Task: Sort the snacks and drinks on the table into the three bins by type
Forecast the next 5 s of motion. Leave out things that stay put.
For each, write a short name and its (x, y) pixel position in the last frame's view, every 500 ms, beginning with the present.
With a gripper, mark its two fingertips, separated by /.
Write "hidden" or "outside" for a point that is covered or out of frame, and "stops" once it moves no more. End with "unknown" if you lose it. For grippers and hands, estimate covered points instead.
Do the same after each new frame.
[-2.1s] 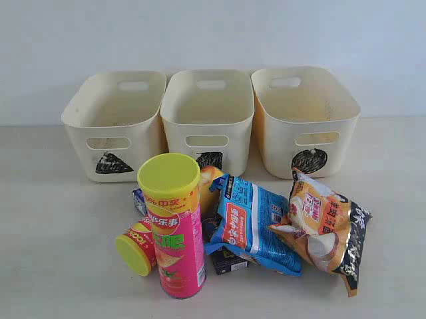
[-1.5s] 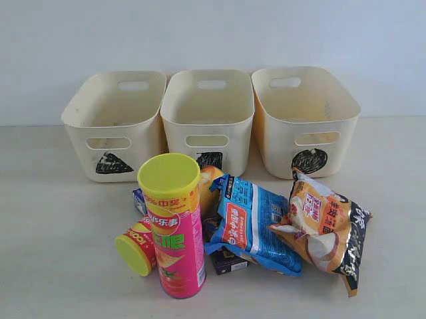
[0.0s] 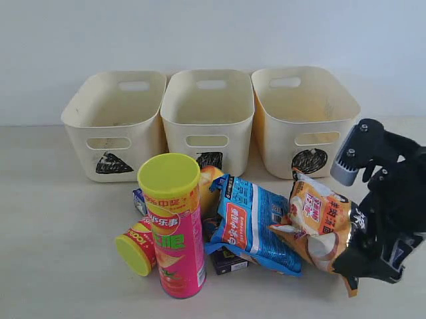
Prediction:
orange noodle bag: (324, 229) (324, 229) (324, 230) (326, 230) (332, 221) (335, 205) (341, 191) (340, 153) (329, 92) (316, 88) (303, 85)
robot's right gripper: (340, 267)/(360, 216) (314, 267)/(334, 210) (312, 274)/(329, 218) (309, 276)/(323, 220) (316, 261)/(327, 214) (328, 244)/(333, 219) (344, 194)/(347, 188) (361, 163)/(365, 156) (341, 90)/(346, 83) (321, 40)/(327, 36) (306, 71)/(311, 69)

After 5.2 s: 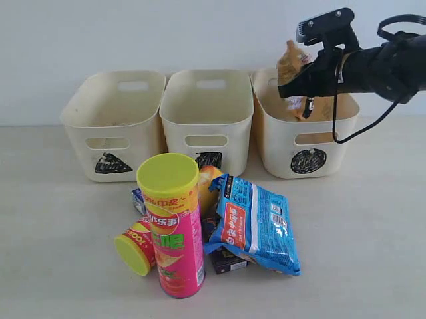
orange noodle bag: (298, 83) (288, 121) stops
blue noodle bag: (254, 225) (254, 225) (254, 225) (254, 225) (254, 225) (254, 225) (254, 225) (256, 223) (266, 210) (272, 206) (276, 203)
robot's right gripper: (296, 81)/(307, 77) (299, 81)/(333, 69) (403, 66)/(403, 66) (352, 177)/(353, 177) (281, 230)/(291, 211) (243, 266)/(279, 208) (238, 258)/(279, 207) (227, 249)/(269, 200) (233, 235)/(267, 199) (251, 220)/(251, 219) (256, 191)/(257, 190)

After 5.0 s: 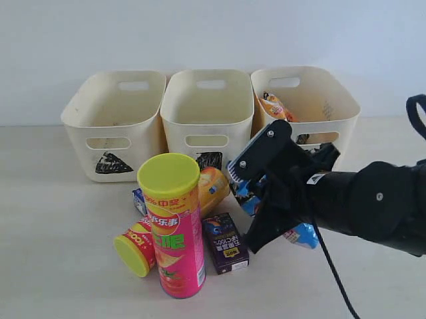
blue noodle bag: (276, 203) (293, 190) (302, 175) (306, 124) (309, 74) (307, 62) (305, 104) (311, 122) stops
robot's right gripper: (256, 191)/(257, 190) (279, 165)/(279, 165) (289, 148)/(290, 148) (308, 99)/(308, 98) (319, 8)/(320, 8) (306, 32)/(307, 31) (276, 80)/(307, 56) (282, 30)/(286, 28) (248, 88)/(248, 88) (358, 110)/(359, 110) outside

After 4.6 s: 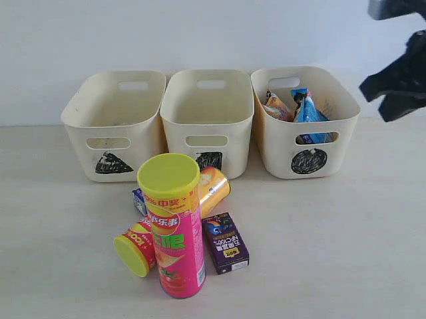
robot's right gripper: (387, 115)/(387, 115) outside outside outside outside outside outside outside stops

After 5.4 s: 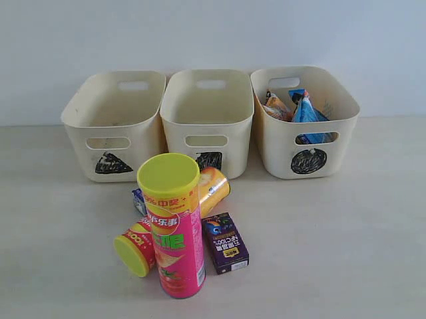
pink chip can: (175, 226) (175, 226) (175, 226) (175, 226) (175, 226) (175, 226) (173, 223) (173, 219) (173, 209) (165, 158) (148, 81)
robot's left gripper: outside (83, 169)/(85, 170) (114, 208)/(128, 258) (141, 206)/(154, 274) (154, 182)/(173, 244) (168, 171)/(195, 226) (172, 194)/(197, 239) (179, 205)/(194, 240) (177, 185)/(193, 217) (170, 152)/(187, 181) (145, 55)/(173, 65)

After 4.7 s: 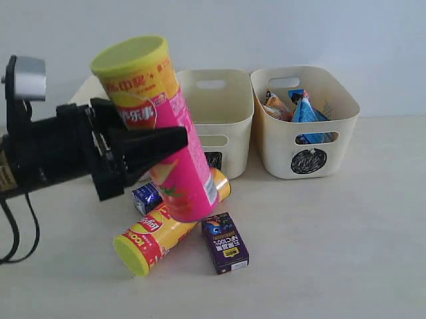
pink chip can: (160, 128) (140, 50) (99, 33) (99, 74) (98, 82) (108, 104) (123, 127) (126, 132) stops
robot's left gripper: (161, 109)/(182, 132) (124, 26)/(157, 34) (83, 11)/(121, 18) (85, 58)/(119, 65) (86, 71)/(119, 79) (82, 71)/(126, 79) (68, 53)/(113, 61) (78, 74)/(80, 74) (121, 132)/(123, 133) (175, 172)/(183, 183) (176, 188)/(199, 224)

